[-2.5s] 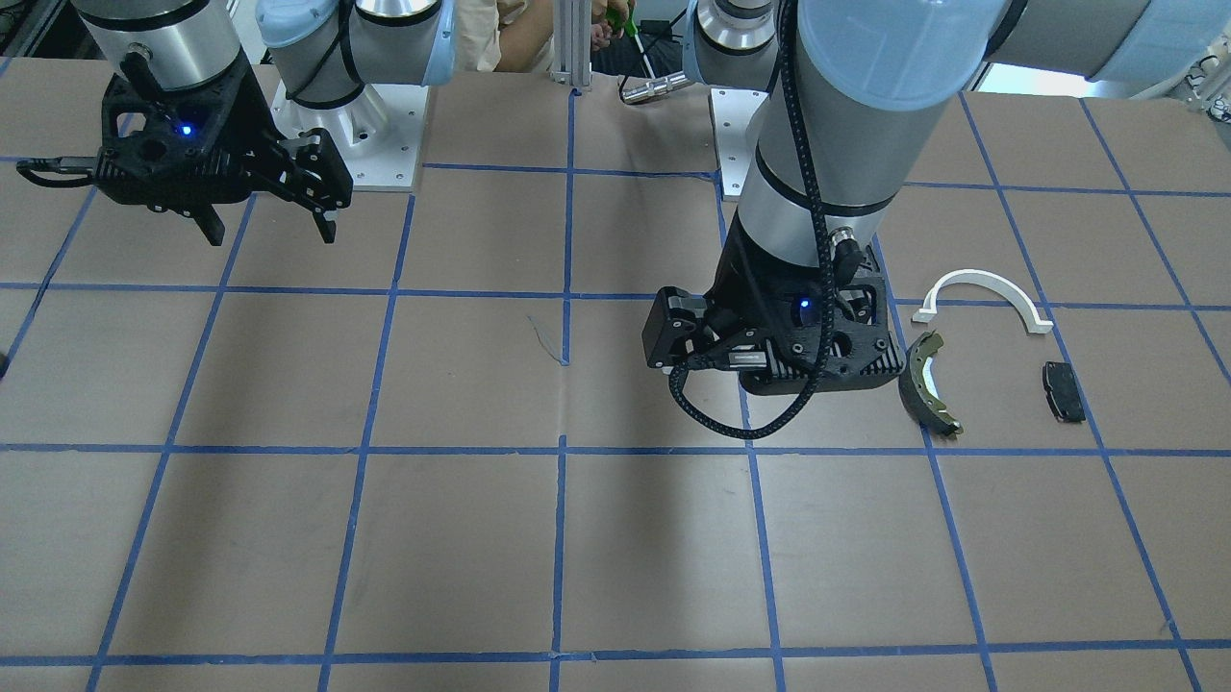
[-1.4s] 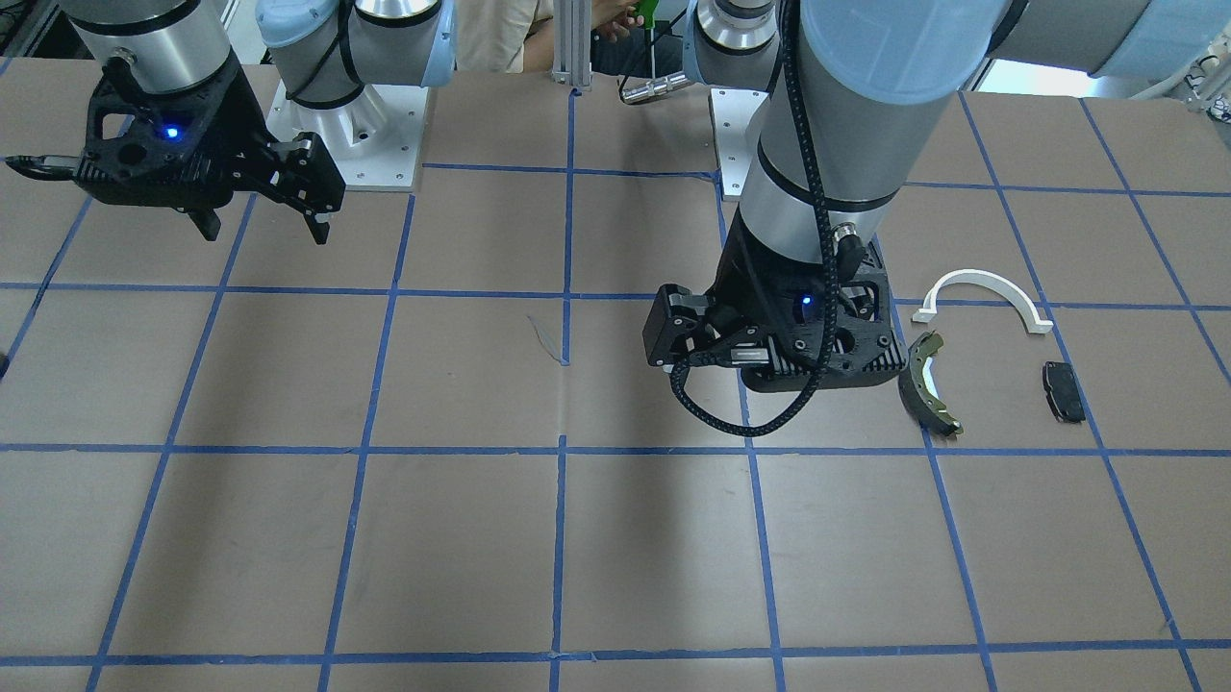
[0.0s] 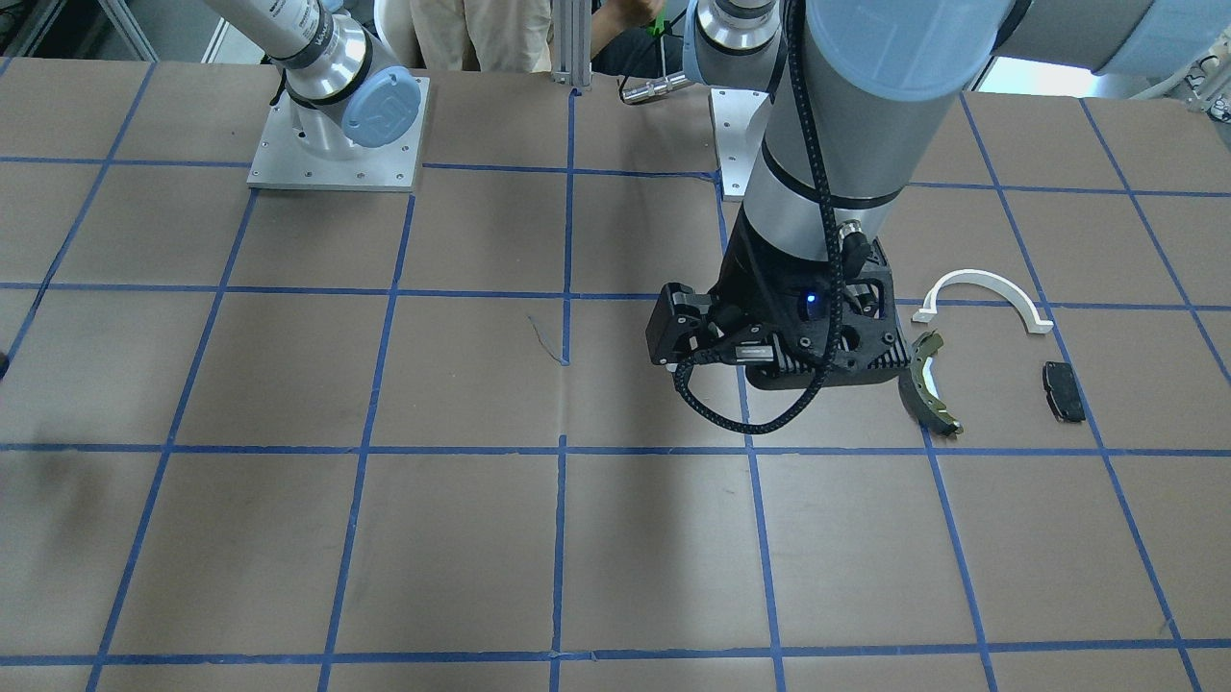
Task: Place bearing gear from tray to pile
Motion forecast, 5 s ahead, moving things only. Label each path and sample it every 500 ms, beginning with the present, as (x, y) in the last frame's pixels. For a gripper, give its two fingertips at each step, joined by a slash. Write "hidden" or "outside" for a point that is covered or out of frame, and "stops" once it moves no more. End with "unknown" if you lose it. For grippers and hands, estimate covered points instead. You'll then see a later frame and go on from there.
robot's left gripper: (788, 376)/(683, 383) (787, 377)/(682, 385) (787, 378)/(682, 386) (785, 384)/(679, 391) (786, 395)/(680, 403) (786, 400)/(679, 407) stops
robot's right gripper: outside outside outside outside outside outside outside outside (227, 405)/(206, 407) (433, 398)/(414, 397) (570, 398)/(553, 396)

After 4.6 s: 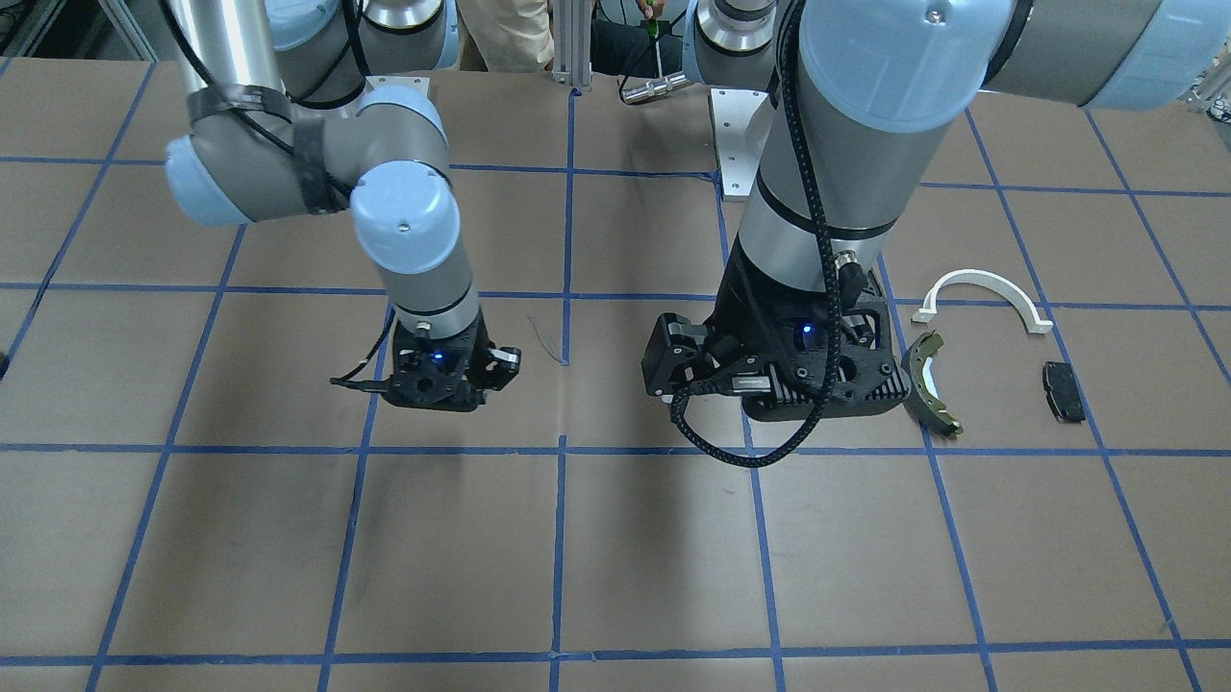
robot's left gripper: (783, 407)/(678, 414) (784, 408)/(679, 416) (772, 408)/(669, 416) (652, 408)/(565, 409) (606, 411)/(536, 409) (615, 402)/(549, 399) (616, 400)/(555, 397) (594, 404)/(577, 403) (607, 413)/(589, 412) (767, 411)/(747, 411) (979, 396)/(960, 394)
robot's right gripper: (480, 397)/(462, 396) (582, 398)/(565, 396) (521, 414)/(452, 419) (239, 427)/(155, 449) (8, 373)/outside outside outside outside outside outside outside

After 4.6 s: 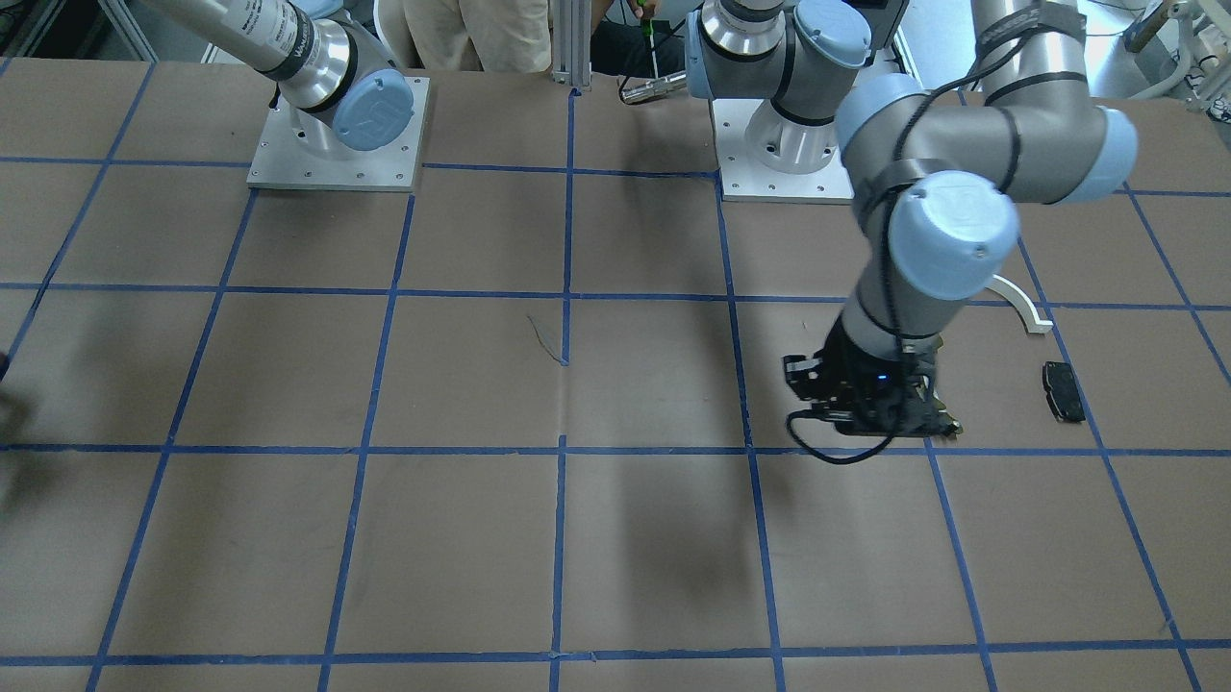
robot's left gripper: (832, 408)/(812, 407) (1023, 396)/(1005, 394) (1031, 407)/(1014, 403) (1067, 413)/(1020, 404) (1132, 405)/(1050, 388) (1020, 328)/(925, 313) (899, 300)/(808, 292) (875, 313)/(788, 308) (747, 387)/(671, 385) (665, 428)/(596, 429) (642, 441)/(576, 440)
robot's right gripper: outside outside outside (159, 424)/(139, 433) (366, 425)/(347, 429) (523, 414)/(505, 414) (603, 412)/(565, 409) (535, 410)/(460, 405) (375, 309)/(279, 303) (340, 216)/(240, 208) (331, 237)/(228, 237)

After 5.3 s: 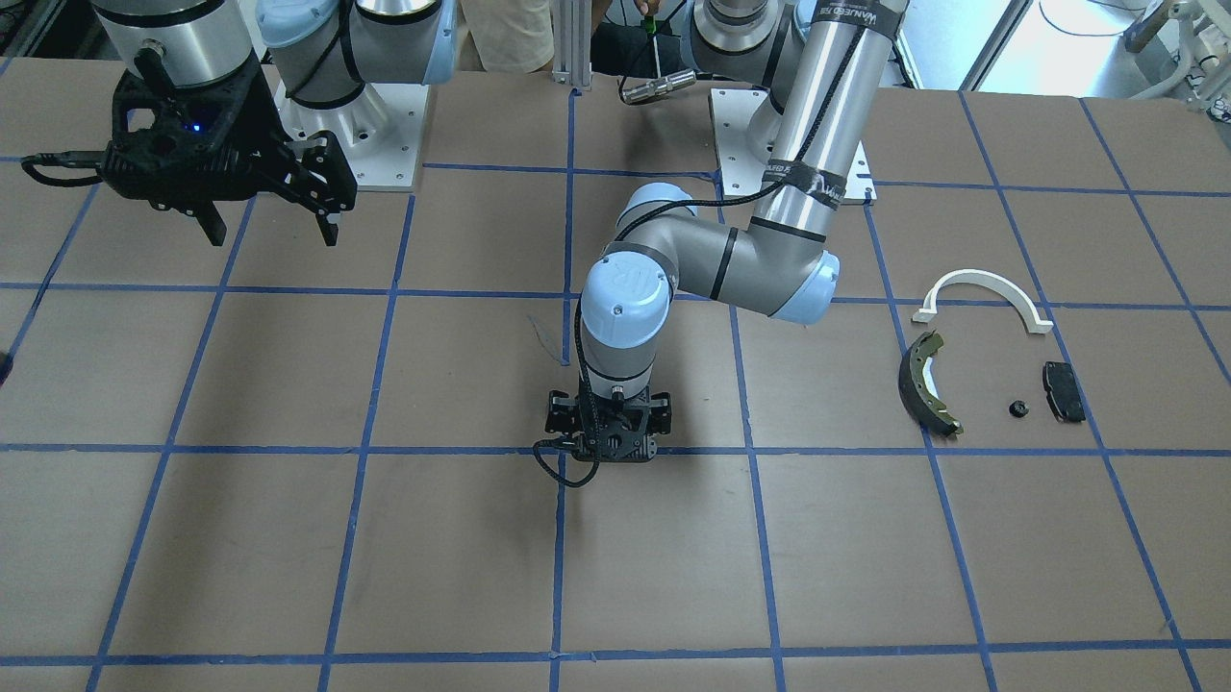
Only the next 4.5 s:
robot's left gripper: (637, 441)/(572, 440) (627, 439)/(580, 438) (614, 439)/(597, 439) (701, 417)/(682, 416) (889, 383)/(868, 382) (1034, 392)/(1015, 390) (1012, 408)/(996, 405) (1027, 407)/(990, 402) (1084, 389)/(1007, 377) (955, 301)/(868, 298)

